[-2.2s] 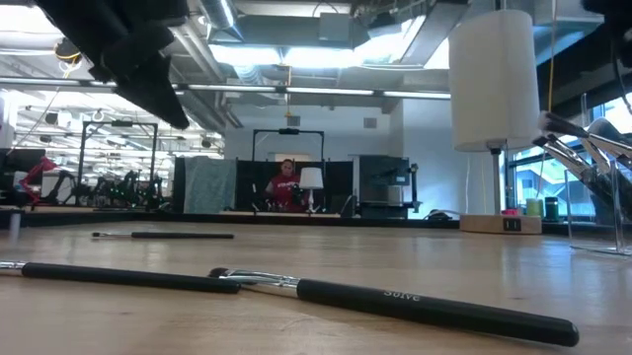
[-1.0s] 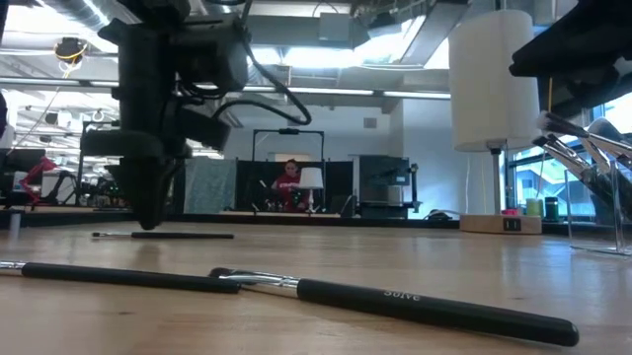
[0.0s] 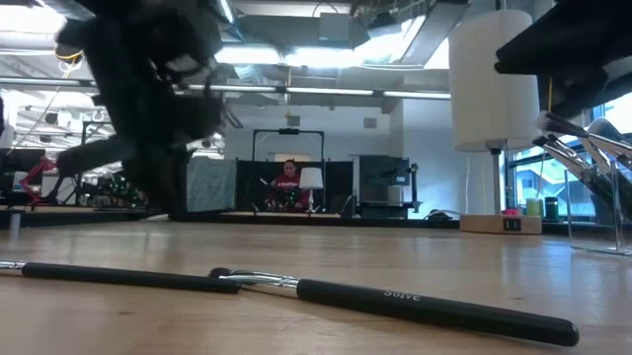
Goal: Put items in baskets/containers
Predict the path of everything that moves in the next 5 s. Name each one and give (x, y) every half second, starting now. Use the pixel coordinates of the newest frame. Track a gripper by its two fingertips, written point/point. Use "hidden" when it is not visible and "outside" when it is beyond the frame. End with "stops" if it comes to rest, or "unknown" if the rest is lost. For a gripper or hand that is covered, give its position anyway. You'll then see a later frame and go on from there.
thin black makeup brush: (186, 215) (263, 144) (310, 114) (319, 121) (324, 122) (339, 187) (403, 246) (450, 245) (486, 244) (484, 244) (462, 136)
robot's left gripper: (181, 216)/(180, 217) (266, 135)/(264, 138) (315, 113)/(313, 117) (320, 112)/(318, 115) (319, 111)/(317, 114) (323, 116)/(322, 119) (300, 108)/(300, 111) (266, 130)/(268, 132) (203, 197)/(206, 201) (217, 181)/(220, 183) (213, 183)/(216, 186)
robot's right gripper: (495, 59)/(494, 69) (412, 94)/(412, 107) (342, 76)/(341, 95) (317, 98)/(322, 127) (325, 121)/(331, 137) (329, 125)/(330, 126) (370, 178)/(371, 181) (401, 209)/(407, 209) (449, 258)/(455, 255) (453, 258)/(454, 257) (420, 126)/(421, 126)

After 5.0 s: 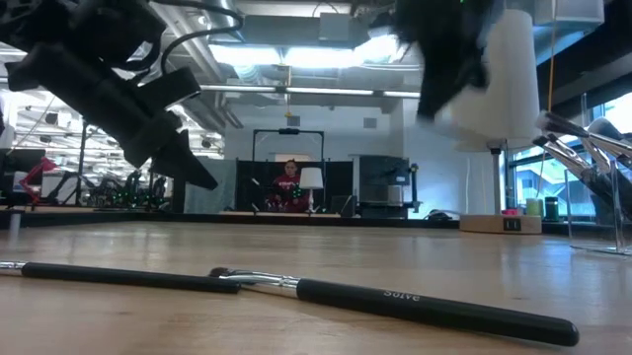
black Solve makeup brush: (394, 305) (394, 305) (394, 305) (394, 305) (394, 305) (394, 305) (394, 305) (394, 305) (420, 240) (445, 176) (471, 165)
robot's left gripper: (213, 183)/(216, 186) (211, 184)/(214, 187) (212, 182)/(215, 185) (211, 187)/(213, 190) (227, 174)/(226, 174) (222, 180)/(220, 182) (213, 185)/(211, 185) (185, 195)/(181, 197) (191, 191)/(189, 194) stops
robot's right gripper: (420, 126)/(421, 126) outside outside outside outside/(535, 4) (352, 69)/(359, 93) (246, 218)/(275, 230) (308, 343)/(331, 329) (444, 344)/(444, 341) (401, 231)/(402, 229) (433, 29)/(434, 29)

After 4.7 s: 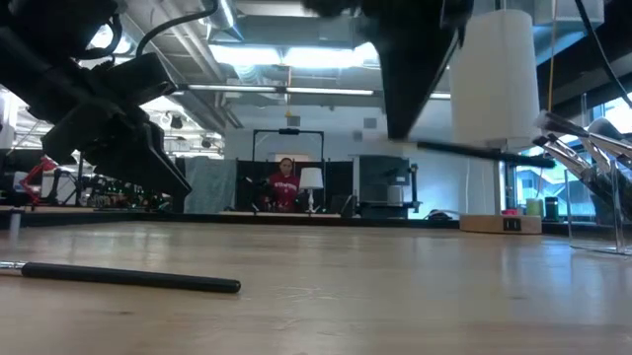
black Solve makeup brush: (455, 150) (468, 223) (462, 248) (458, 245) (454, 223) (450, 196) (446, 175) hidden hidden (626, 44) hidden
robot's right gripper: (397, 142)/(398, 141) outside (420, 145)/(422, 146) (442, 240)/(440, 235) (440, 261)/(438, 259) (437, 260)/(437, 259) (427, 138)/(427, 140) outside outside outside outside

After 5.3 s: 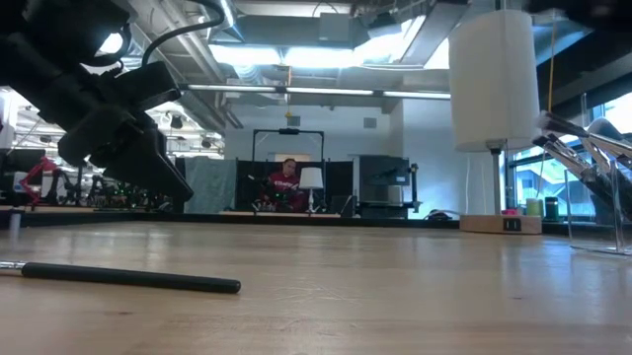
black and silver makeup brush: (111, 276) (111, 276) (111, 276) (111, 276) (161, 265) (226, 251) (350, 115) hidden hidden (614, 62) (615, 49)
robot's left gripper: (192, 196)/(190, 198) (190, 199)/(186, 202) (187, 201)/(183, 205) (183, 205)/(180, 208) (183, 204)/(180, 208) (183, 204)/(180, 208) (175, 207)/(171, 211) (176, 206)/(172, 210) (179, 203)/(177, 207) stops
robot's right gripper: outside/(534, 12) (255, 24)/(263, 69) (105, 153)/(133, 164) (37, 281)/(78, 272) (187, 323)/(188, 322) (224, 274)/(226, 272) (319, 102)/(321, 101) outside outside outside outside

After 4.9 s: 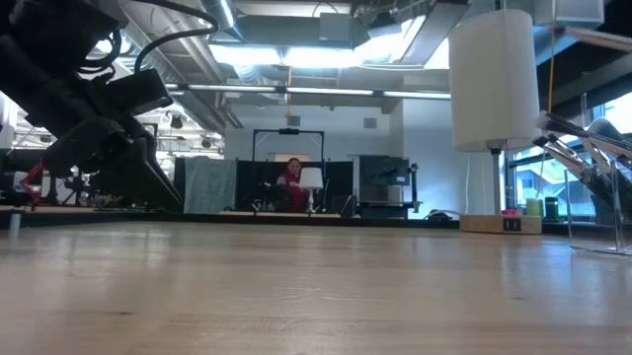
black and silver makeup brush: (614, 41) (620, 81) (616, 106) (614, 117) (614, 117) (614, 117) (614, 117) (622, 118) (623, 111) (618, 109) (618, 109)
robot's left gripper: (180, 203)/(177, 207) (180, 203)/(177, 207) (181, 201)/(179, 205) (181, 201)/(179, 205) (214, 172)/(215, 170) (352, 158)/(356, 152) (527, 139)/(543, 129) (595, 130)/(619, 117) (595, 114)/(618, 101) (625, 51)/outside (583, 28)/(602, 13)

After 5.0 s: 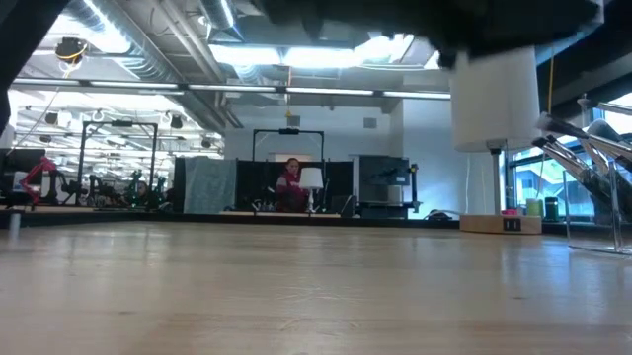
robot's left gripper: (583, 28)/(602, 13) (531, 158)/(551, 157) (602, 149)/(625, 143) outside (554, 21)/(557, 19) outside (252, 4)/(252, 4) (208, 55)/(208, 55) (194, 75)/(194, 75) (188, 79)/(188, 79) (180, 90)/(180, 90)
robot's right gripper: outside outside outside outside outside (436, 7)/(436, 7) outside outside (453, 30)/(452, 30) (469, 70)/(469, 70) (470, 78)/(470, 78)

